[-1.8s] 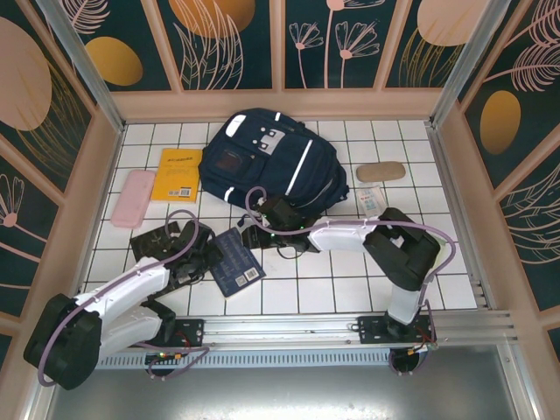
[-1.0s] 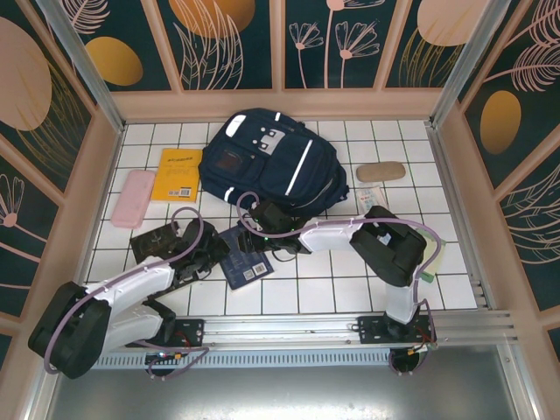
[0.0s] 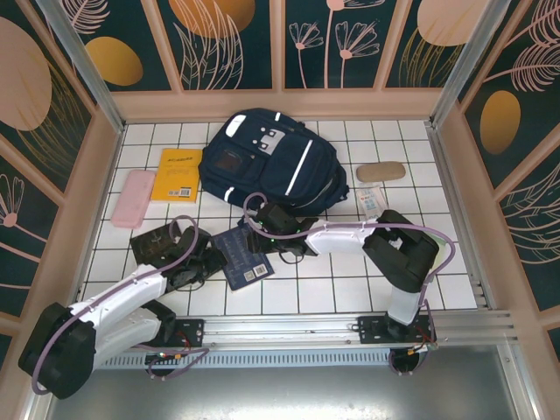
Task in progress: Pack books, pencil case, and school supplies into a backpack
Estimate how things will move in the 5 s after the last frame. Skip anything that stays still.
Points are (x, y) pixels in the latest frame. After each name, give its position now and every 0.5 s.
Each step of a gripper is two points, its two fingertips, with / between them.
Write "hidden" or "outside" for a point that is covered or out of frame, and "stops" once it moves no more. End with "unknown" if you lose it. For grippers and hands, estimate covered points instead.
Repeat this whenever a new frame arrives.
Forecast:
blue book: (242, 257) (243, 256) (243, 255) (239, 252) (239, 251) (249, 246) (269, 230) (311, 211) (355, 204) (369, 213) (372, 217)
left gripper: (220, 253)/(226, 262) (222, 253)/(227, 262) (223, 254)/(228, 263) (223, 255)/(227, 264) (223, 256)/(227, 265) (225, 255)/(229, 263) (232, 243)/(236, 251) (258, 206)/(261, 215) (296, 173)/(296, 184) (316, 173)/(315, 183) (322, 177)/(320, 186)
right gripper: (248, 240)/(250, 253) (250, 241)/(253, 255) (251, 242)/(254, 255) (242, 246)/(248, 255) (238, 248)/(244, 255) (247, 245)/(250, 250) (267, 231)/(269, 236) (308, 213)/(310, 218) (350, 206)/(352, 211) (362, 216)/(364, 221) (365, 219)/(367, 224)

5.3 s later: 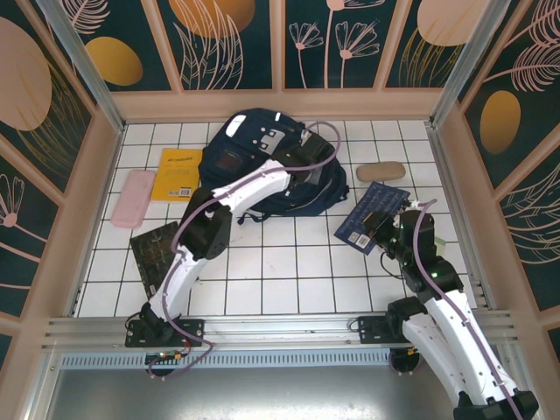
blue book: (372, 218) (363, 210) (366, 208) (368, 207) (368, 209) (367, 210) (359, 201) (328, 180) hidden hidden hidden
left gripper: (319, 173)/(318, 183) (310, 142)/(308, 151) (317, 160)/(315, 169) (323, 173)/(321, 183) (327, 178)/(323, 187) (327, 181)/(322, 191) (318, 151)/(314, 158) (298, 135)/(296, 142) (295, 133)/(293, 140) stops
right gripper: (365, 220)/(367, 225) (358, 211)/(360, 216) (361, 210)/(362, 215) (363, 209)/(365, 214) (362, 211)/(364, 216) (362, 211)/(363, 216) (356, 202)/(358, 208) (326, 180)/(328, 185) (289, 163)/(291, 168) (290, 155)/(290, 164) (301, 148)/(297, 162)

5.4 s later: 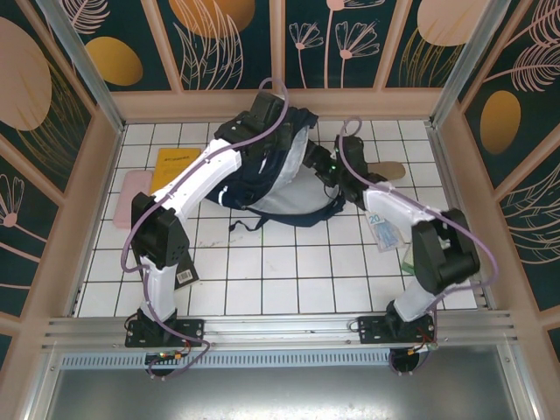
black book: (164, 260) (164, 260) (164, 260) (164, 260) (200, 248) (207, 246) (207, 246) (207, 246) (204, 244) stops
left gripper: (293, 135)/(291, 142) (258, 164)/(260, 171) (224, 192)/(228, 201) (189, 221)/(196, 230) (211, 209)/(218, 217) (209, 218)/(216, 226) (202, 233)/(208, 241) (195, 247)/(199, 256) stops
right gripper: (309, 143)/(304, 161) (296, 156)/(293, 174) (284, 169)/(282, 186) (271, 182)/(271, 199) (271, 186)/(271, 202) (256, 198)/(257, 214) (239, 212)/(241, 227) (221, 226)/(225, 241) (214, 222)/(220, 237) (213, 226)/(219, 239) (214, 233)/(219, 241)

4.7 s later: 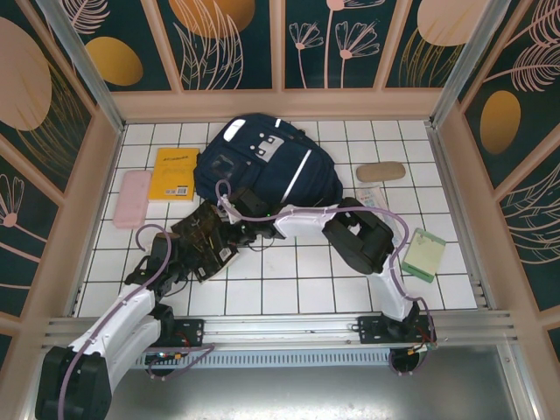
black book: (205, 241) (207, 238) (250, 198) (313, 198) (352, 198) (353, 199) (355, 201) (346, 195) (322, 180) (303, 167) hidden
left gripper: (195, 251)/(200, 260) (197, 248)/(201, 256) (207, 196)/(213, 206) (254, 181)/(257, 192) (288, 174)/(287, 185) (300, 178)/(299, 187) (313, 182)/(310, 190) (314, 174)/(311, 181) (299, 147)/(298, 154) (287, 125)/(287, 132) (288, 122)/(289, 130)
right gripper: (213, 231)/(219, 241) (214, 234)/(219, 241) (254, 207)/(257, 213) (309, 212)/(312, 217) (343, 214)/(346, 220) (345, 214)/(348, 220) (348, 214)/(350, 220) (340, 207)/(343, 212) (317, 189)/(319, 195) (296, 174)/(299, 179) (286, 170)/(288, 176)

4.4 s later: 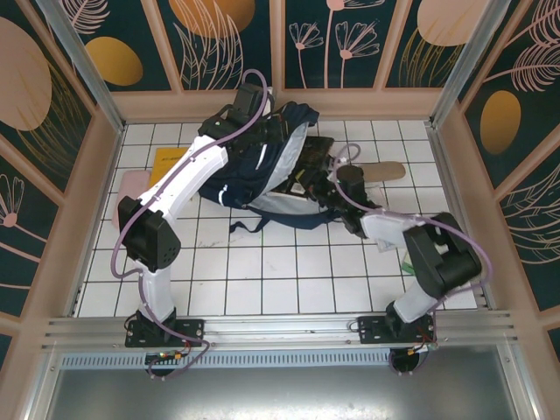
navy backpack: (270, 167) (273, 167) (277, 167) (277, 167) (277, 171) (277, 177) stops
yellow book: (172, 174) (172, 174) (172, 174) (172, 174) (172, 174) (172, 174) (172, 174) (172, 174) (173, 196) (178, 228) (181, 244)
left gripper: (287, 125)/(287, 132) (288, 123)/(288, 130) (289, 121)/(290, 128) (289, 121)/(290, 128) (294, 124)/(295, 132) (299, 127)/(301, 138) (230, 129)/(235, 140) (190, 141)/(198, 151) (185, 171)/(193, 180) (185, 201)/(193, 209) (181, 214)/(189, 221)
right gripper: (298, 175)/(301, 180) (288, 171)/(290, 176) (278, 166)/(280, 172) (275, 162)/(276, 174) (293, 162)/(291, 176) (317, 163)/(311, 179) (300, 162)/(295, 179) (290, 163)/(284, 180) (281, 170)/(277, 187) (260, 179)/(259, 196) (240, 188)/(241, 205)

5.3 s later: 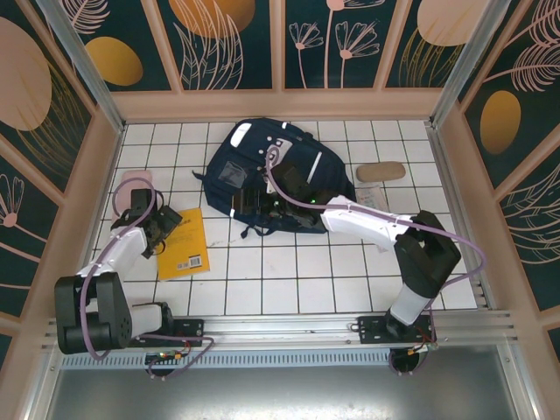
yellow book: (181, 244) (189, 243) (196, 241) (194, 240) (190, 237) (185, 235) (192, 236) (203, 227) (261, 208) (332, 187) (362, 197)
left gripper: (174, 211)/(181, 219) (180, 219)/(187, 226) (184, 226)/(190, 233) (180, 237)/(186, 245) (179, 242)/(184, 249) (178, 244)/(183, 251) (180, 243)/(187, 250) (181, 229)/(187, 236) (223, 199)/(227, 208) (275, 166)/(277, 177) (308, 179)/(307, 189)
right gripper: (233, 194)/(235, 211) (224, 200)/(226, 216) (214, 211)/(218, 227) (203, 218)/(208, 234) (199, 213)/(204, 227) (189, 209)/(195, 223) (192, 228)/(197, 238) (202, 228)/(206, 235) (258, 214)/(262, 221) (326, 199)/(328, 206) (351, 208)/(353, 215)

